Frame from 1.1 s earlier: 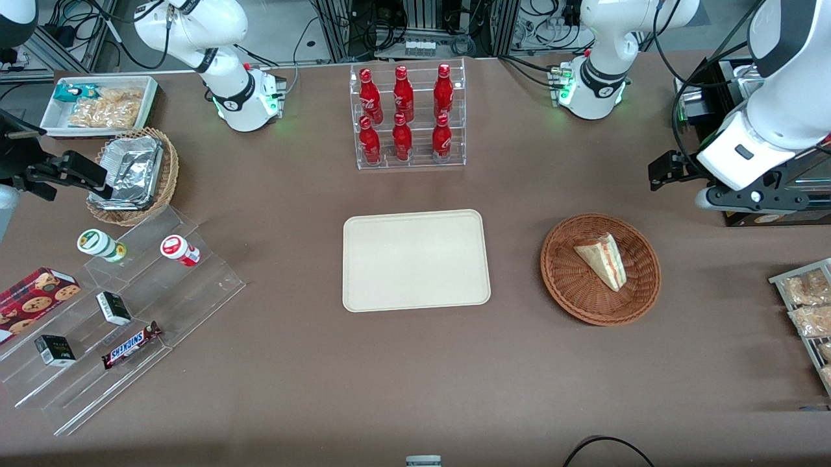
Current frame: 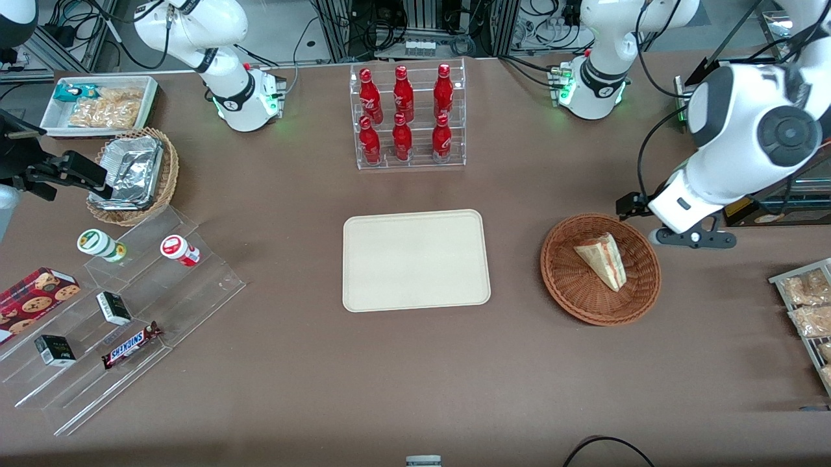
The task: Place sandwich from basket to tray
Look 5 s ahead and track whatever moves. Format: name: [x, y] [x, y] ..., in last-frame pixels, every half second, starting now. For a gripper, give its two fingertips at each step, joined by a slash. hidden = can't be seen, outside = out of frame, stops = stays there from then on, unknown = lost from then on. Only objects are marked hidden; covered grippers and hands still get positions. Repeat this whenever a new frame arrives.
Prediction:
triangular sandwich: [602, 259] [602, 259] [602, 259] [602, 259] [602, 259] [602, 259] [602, 259] [612, 247] [571, 249] [513, 258] [459, 262]
gripper: [623, 216]/[667, 219] [607, 230]/[647, 232] [604, 237]/[640, 230] [603, 249]/[629, 228] [598, 257]/[618, 232] [593, 260]/[611, 235] [595, 256]/[605, 242] [608, 236]/[614, 232] [571, 232]/[576, 229] [513, 238]/[519, 237] [454, 242]/[460, 241]

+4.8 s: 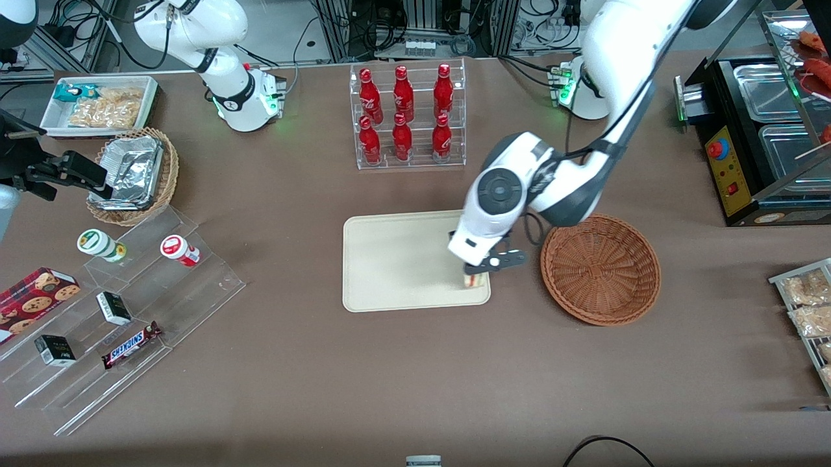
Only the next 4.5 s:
triangular sandwich: [474, 262] [435, 262] [418, 262] stops
gripper: [474, 242]/[479, 241] [430, 244]/[436, 243] [413, 246]/[418, 245] [408, 250]/[422, 245] [404, 255]/[438, 244] [454, 252]/[490, 236] [520, 251]/[558, 234] [567, 245]/[607, 231] [599, 215]/[643, 206] [649, 186]/[697, 184]

